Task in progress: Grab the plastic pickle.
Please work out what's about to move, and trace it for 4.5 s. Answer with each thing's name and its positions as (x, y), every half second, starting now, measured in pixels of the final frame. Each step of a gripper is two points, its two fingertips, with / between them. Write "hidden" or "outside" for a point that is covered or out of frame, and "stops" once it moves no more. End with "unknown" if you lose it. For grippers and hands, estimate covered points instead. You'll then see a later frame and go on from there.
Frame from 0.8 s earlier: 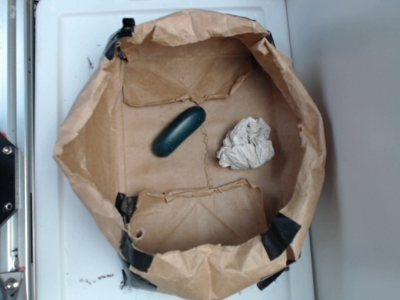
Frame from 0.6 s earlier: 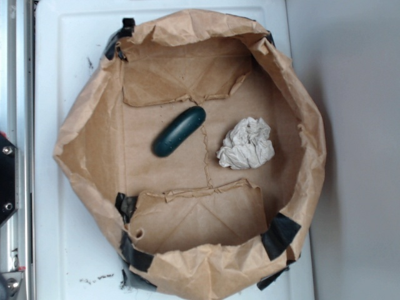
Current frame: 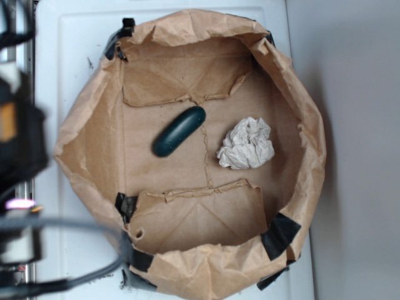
dark green plastic pickle: (179, 131) (179, 131) (179, 131) (179, 131) (178, 131) (177, 131) hidden hidden hidden (186, 140)
black robot gripper: outside (96, 159)/(89, 77) (155, 156)/(145, 88) (189, 141)/(177, 86) (156, 152)/(142, 104) (137, 159)/(121, 112) (176, 151)/(156, 107) (187, 148)/(167, 112) (189, 150)/(172, 120) (191, 151)/(176, 127)

